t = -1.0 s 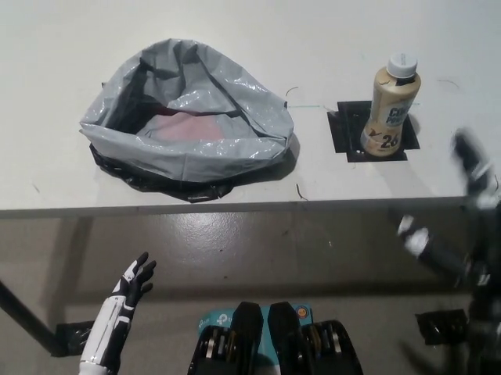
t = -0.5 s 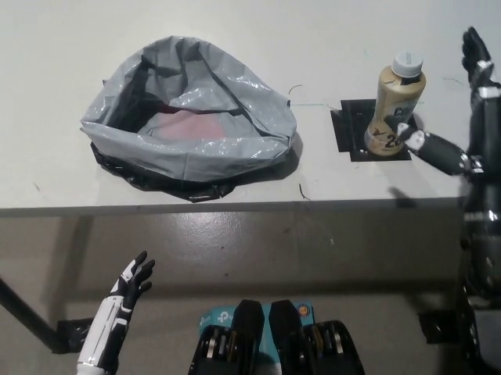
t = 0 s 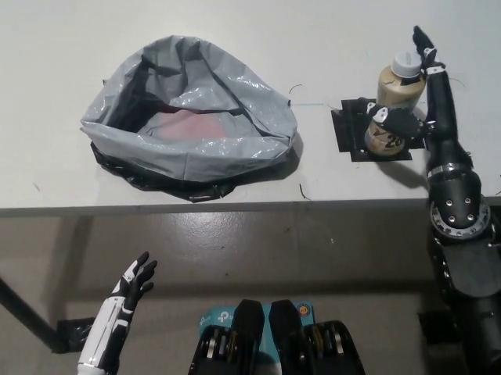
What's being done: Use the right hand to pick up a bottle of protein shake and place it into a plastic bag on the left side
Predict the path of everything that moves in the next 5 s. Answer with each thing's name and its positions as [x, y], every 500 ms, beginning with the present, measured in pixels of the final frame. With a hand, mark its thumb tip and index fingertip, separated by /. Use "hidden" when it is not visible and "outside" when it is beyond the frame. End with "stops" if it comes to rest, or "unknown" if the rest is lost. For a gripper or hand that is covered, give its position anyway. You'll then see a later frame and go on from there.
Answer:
tan protein shake bottle with white cap: [393, 107] [387, 103] [380, 102] [393, 95] [316, 35] [218, 81] [190, 116] [188, 118] [182, 125] stops
left robot hand: [137, 262]/[147, 252] [136, 269]/[146, 259] [135, 268]/[145, 259] [134, 269]/[144, 259] [135, 269]/[146, 259] [137, 272]/[148, 263] [140, 272]/[151, 264] [144, 267]/[155, 258] [147, 262]/[158, 253] [148, 256]/[159, 248] [149, 251]/[160, 243]
right robot hand: [362, 101]/[416, 27] [364, 118]/[407, 47] [358, 94]/[395, 72] [377, 81]/[378, 72] [290, 31]/[288, 11] [213, 104]/[209, 52] [193, 143]/[185, 83] [183, 129]/[171, 57] [180, 94]/[179, 19] [241, 117]/[258, 48] [304, 191]/[315, 120]

